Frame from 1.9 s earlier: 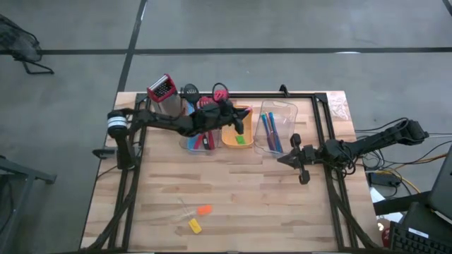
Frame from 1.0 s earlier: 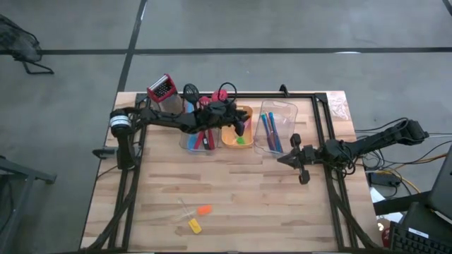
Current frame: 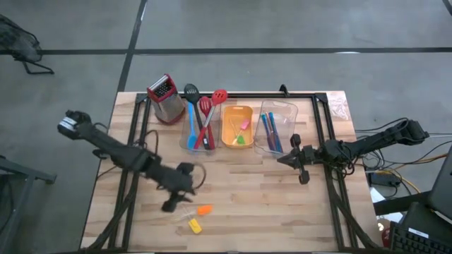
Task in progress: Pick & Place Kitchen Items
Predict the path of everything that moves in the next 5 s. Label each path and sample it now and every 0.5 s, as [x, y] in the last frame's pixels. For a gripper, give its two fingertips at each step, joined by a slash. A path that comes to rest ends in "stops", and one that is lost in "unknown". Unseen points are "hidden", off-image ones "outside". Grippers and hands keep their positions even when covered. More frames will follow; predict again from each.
robot's left gripper: [194, 191]/[191, 198] [188, 204]/[186, 210] [192, 204]/[191, 211] [196, 208]/[195, 215] [197, 208]/[197, 212] [198, 208]/[198, 208] [201, 212]/[200, 214] [206, 209]/[203, 220] [207, 210]/[205, 218] [206, 213]/[206, 213] [205, 215]/[204, 217]

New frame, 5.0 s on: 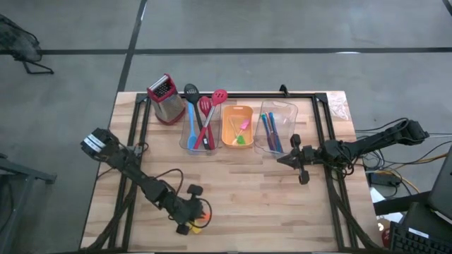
orange silicone brush: [197, 216] [198, 216] [198, 216] [197, 216] [196, 215] [195, 215] [195, 215] [195, 215] [191, 215] [198, 202] [221, 169]
robot's left gripper: [205, 215]/[204, 217] [206, 211]/[202, 222] [207, 211]/[204, 220] [204, 214]/[204, 215] [196, 214]/[196, 214] [180, 206]/[178, 213] [176, 208]/[174, 219] [177, 208]/[175, 218] [178, 213]/[177, 213] [184, 209]/[183, 210] [209, 172]/[209, 173]

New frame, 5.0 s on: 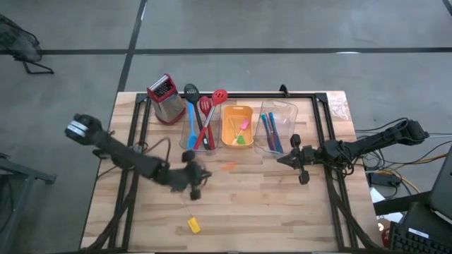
orange silicone brush: [221, 169] [226, 164] [231, 158] [235, 154] [236, 154] [236, 154] [236, 154] [236, 154] [236, 156] [236, 160] [236, 162]
clear plastic bin: [201, 128] [202, 128] [203, 127] [204, 127] [203, 128] [201, 127] [201, 122] [201, 122] stops
blue spoon: [191, 129] [192, 129] [193, 128] [194, 128] [193, 130] [191, 128] [192, 123] [192, 122] [191, 120] stops
black slotted spoon: [196, 109] [196, 109] [196, 109] [196, 109] [196, 111] [198, 109] [198, 104] [198, 103] stops
red spoon with steel shaft: [210, 114] [211, 114] [211, 113] [211, 113] [210, 116] [210, 115] [210, 110] [210, 108] [210, 107] stops
red slotted spatula: [208, 119] [208, 119] [208, 118] [209, 118] [208, 121] [208, 120] [208, 115] [208, 113] [208, 112] stops
robot's left gripper: [209, 172]/[209, 173] [222, 140]/[222, 140] [219, 159]/[219, 162] [233, 156]/[234, 164] [221, 169]/[220, 177] [207, 151]/[208, 158] [220, 171]/[220, 178] [230, 160]/[231, 166] [231, 152]/[233, 160] [229, 163]/[230, 168] [221, 175]/[221, 176]

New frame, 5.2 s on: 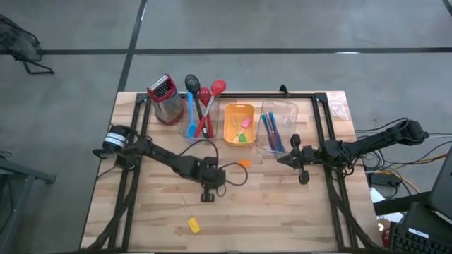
orange silicone brush: [236, 163] [236, 163] [236, 163] [237, 163] [236, 164] [233, 167] [234, 153] [236, 133] [239, 114] [241, 117] [242, 120]
robot's left gripper: [215, 186]/[215, 186] [231, 176]/[231, 180] [239, 162]/[238, 170] [242, 159]/[242, 167] [241, 163]/[241, 168] [239, 168]/[239, 169] [232, 167]/[232, 169] [236, 133]/[237, 135] [242, 105]/[243, 106] [244, 105]/[246, 107] [246, 123]/[246, 126]

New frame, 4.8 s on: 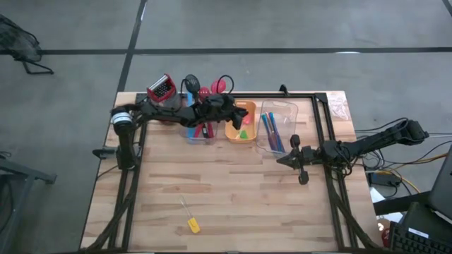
yellow silicone brush: [190, 219] [190, 219] [190, 219] [190, 219] [190, 219] [190, 219] [191, 218] [194, 213] [197, 208] [208, 180] [223, 138]
robot's left gripper: [244, 108]/[246, 110] [223, 165]/[220, 170] [184, 213]/[180, 219] [193, 224]/[186, 233] [199, 225]/[192, 234] [199, 220]/[193, 228] [196, 223]/[196, 224] [197, 225]/[197, 225] [202, 218]/[202, 218] [212, 198]/[212, 198] [232, 144]/[232, 144]

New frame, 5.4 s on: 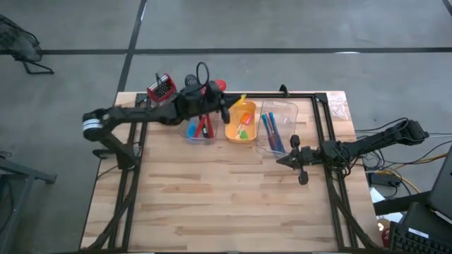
yellow silicone brush: [236, 104] [239, 110] [242, 117] [244, 123] stops
robot's left gripper: [236, 95]/[236, 95] [248, 97]/[248, 97] [245, 100]/[247, 102] [231, 124]/[231, 124] [196, 142]/[196, 143] [185, 146]/[185, 146] [180, 145]/[179, 146] stops

